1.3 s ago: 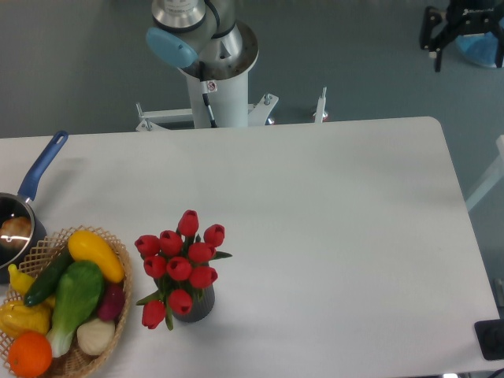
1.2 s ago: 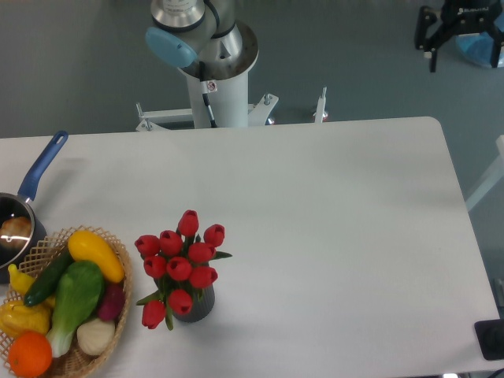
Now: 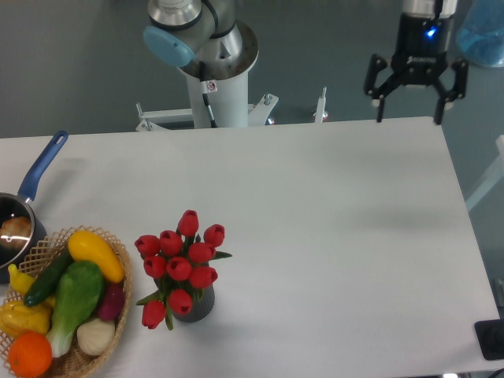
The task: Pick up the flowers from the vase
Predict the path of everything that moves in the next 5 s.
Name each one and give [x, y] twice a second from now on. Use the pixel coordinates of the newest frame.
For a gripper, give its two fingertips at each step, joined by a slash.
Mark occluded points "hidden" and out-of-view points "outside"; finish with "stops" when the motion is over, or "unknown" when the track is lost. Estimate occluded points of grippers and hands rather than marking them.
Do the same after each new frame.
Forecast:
gripper: [433, 123]/[379, 121] [376, 175]/[324, 160] [322, 216]/[274, 192] [278, 236]/[236, 207] [255, 243]/[216, 211] [233, 255]/[197, 221] [219, 259]/[184, 223] [219, 268]/[184, 232] [210, 273]/[176, 235] [200, 274]/[166, 233] [200, 275]/[167, 234]

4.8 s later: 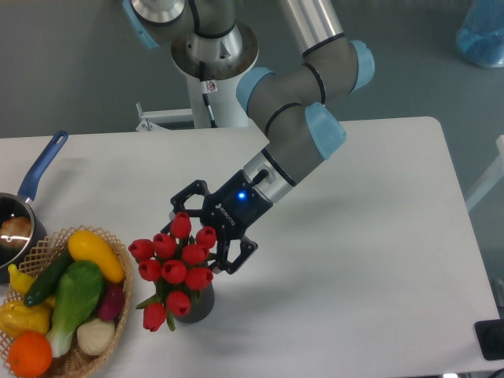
red tulip bouquet: [175, 272] [178, 271] [175, 272] [175, 271] [176, 270] [176, 255] [175, 235] [175, 214] [183, 196] [197, 179] [256, 173]
gripper: [199, 275]/[166, 234] [207, 275]/[173, 234] [199, 271]/[177, 245] [196, 265]/[185, 252] [192, 260]/[185, 251] [193, 242]/[185, 233] [189, 228]/[181, 218] [188, 213]/[179, 202] [194, 200]/[185, 189] [208, 186]/[198, 176] [253, 176]/[242, 166]

